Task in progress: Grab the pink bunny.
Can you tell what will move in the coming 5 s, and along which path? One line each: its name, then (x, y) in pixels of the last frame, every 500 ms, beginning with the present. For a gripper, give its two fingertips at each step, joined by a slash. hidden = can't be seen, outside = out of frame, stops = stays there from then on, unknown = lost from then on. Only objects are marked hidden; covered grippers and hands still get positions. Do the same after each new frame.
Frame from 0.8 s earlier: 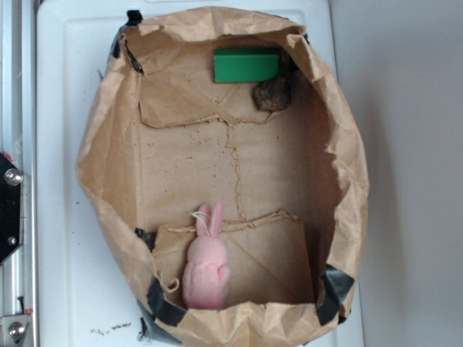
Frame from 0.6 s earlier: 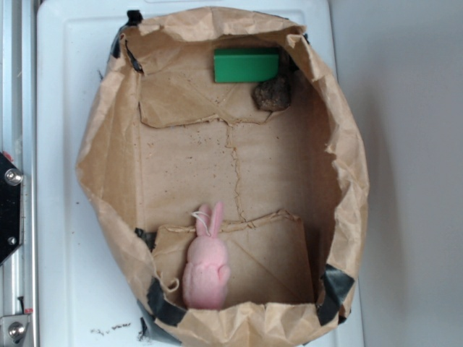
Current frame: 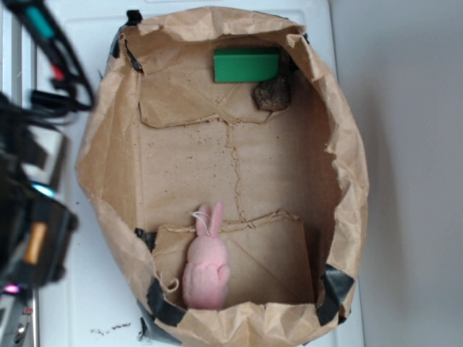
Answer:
pink plush bunny: (206, 266) (206, 266) (206, 266) (206, 266) (206, 266) (206, 266) (206, 266) (201, 266) (192, 268) (190, 272) (198, 265)
black robot gripper: outside outside (195, 275)/(242, 119) (170, 272)/(220, 126) (164, 267)/(218, 133) (187, 256)/(246, 141) (211, 244)/(274, 149) (190, 248)/(263, 177) (155, 262)/(238, 211) (157, 270)/(235, 231) (174, 257)/(228, 235)

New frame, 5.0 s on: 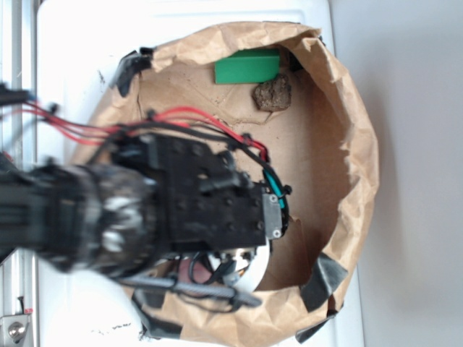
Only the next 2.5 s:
pink plush bunny: (198, 265) (205, 265) (216, 265) (295, 233) (288, 203) (283, 180)
black robot gripper: (174, 257)/(228, 235) (191, 246)/(222, 237) (203, 247)/(228, 239) (269, 217)/(291, 204) (246, 193)/(266, 174) (228, 174)/(245, 150)

